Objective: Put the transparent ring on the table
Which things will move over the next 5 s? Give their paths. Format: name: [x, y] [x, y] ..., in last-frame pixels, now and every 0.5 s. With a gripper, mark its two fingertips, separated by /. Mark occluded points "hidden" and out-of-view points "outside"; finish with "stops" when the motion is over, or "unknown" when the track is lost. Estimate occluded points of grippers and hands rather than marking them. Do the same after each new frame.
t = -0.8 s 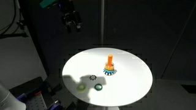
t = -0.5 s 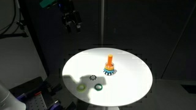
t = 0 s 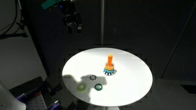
gripper: [79, 34]/[71, 34] [85, 37]/[78, 36] [93, 41]/[87, 38] [94, 42]/[88, 38] [97, 48]/[92, 44] [101, 56]/[96, 51] [104, 61]/[99, 56] [108, 63]/[103, 58] [110, 65]/[106, 60] [111, 66]/[106, 62] [111, 68]/[106, 63]

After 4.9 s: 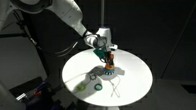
transparent ring: [109, 65] [110, 64] [110, 60] [110, 56] [110, 52] [104, 51] [99, 54] [94, 63] [90, 71] [89, 76] [89, 80]
gripper: [111, 68]/[106, 63] [111, 68]/[106, 63] [111, 67]/[106, 62] [111, 62]/[106, 58] [110, 55]/[106, 51] [106, 51]/[101, 48] [99, 57]/[95, 53] [94, 66]/[89, 62] [91, 74]/[86, 70] [91, 80]/[85, 76] [91, 81]/[84, 77]

